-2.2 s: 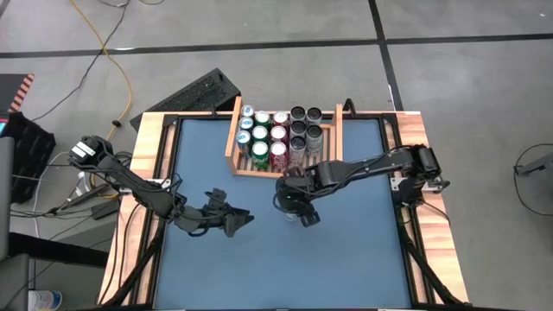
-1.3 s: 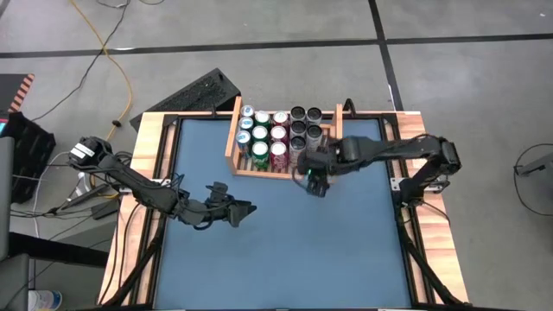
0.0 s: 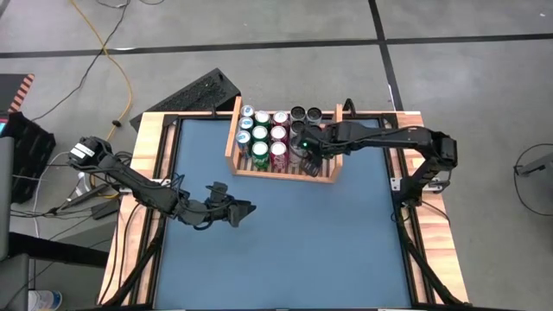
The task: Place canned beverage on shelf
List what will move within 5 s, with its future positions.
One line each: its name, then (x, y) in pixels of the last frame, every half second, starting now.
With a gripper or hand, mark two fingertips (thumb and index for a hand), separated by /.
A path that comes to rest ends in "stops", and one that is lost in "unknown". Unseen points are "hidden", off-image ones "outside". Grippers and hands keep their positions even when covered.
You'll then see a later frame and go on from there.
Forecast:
robot's left gripper: (252, 203)/(257, 207) (252, 203)/(257, 207) (252, 203)/(257, 208) (253, 204)/(257, 208) (253, 204)/(257, 208) (253, 204)/(257, 209) (255, 202)/(259, 208) (308, 185)/(311, 197) (315, 177)/(315, 179) (316, 171)/(316, 171) (319, 172)/(319, 172)
robot's right gripper: (310, 157)/(316, 146) (309, 157)/(316, 144) (309, 157)/(316, 144) (309, 158)/(316, 145) (309, 157)/(319, 142) (310, 154)/(319, 139) (312, 145)/(321, 129) (337, 127)/(346, 108) (398, 123)/(401, 107) (402, 112)/(404, 106) (401, 112)/(402, 107)

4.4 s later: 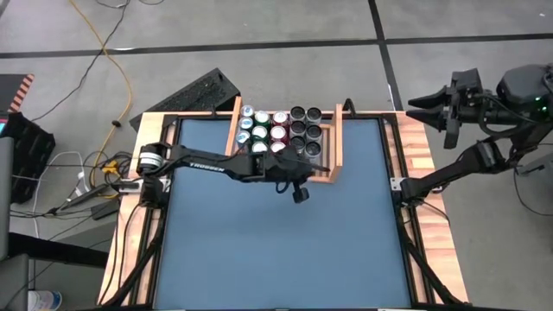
robot's left gripper: (315, 173)/(315, 173) (316, 173)/(316, 173) (317, 167)/(317, 167) (314, 161)/(314, 161) (314, 158)/(314, 158) (317, 157)/(317, 157) (321, 169)/(321, 169) (276, 137)/(276, 137) (210, 147)/(210, 147) (199, 179)/(199, 179) (196, 182)/(196, 182)
robot's right gripper: (402, 113)/(404, 105) (402, 112)/(403, 107) (401, 112)/(402, 107) (401, 112)/(402, 107) (401, 112)/(402, 107) (388, 121)/(390, 116) (372, 125)/(375, 120) (393, 143)/(392, 136) (402, 122)/(403, 117) (411, 134)/(409, 129) (390, 149)/(390, 145)

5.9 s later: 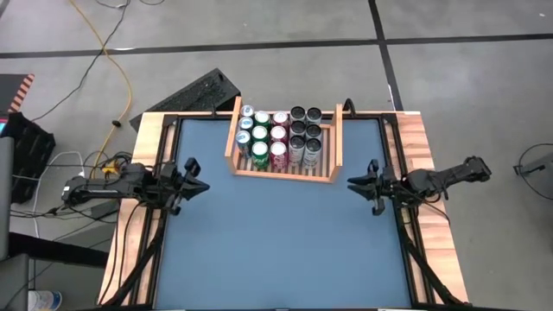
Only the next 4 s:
human hand: outside outside outside outside (476, 67)/(469, 79) (450, 28)/(447, 39) outside outside outside

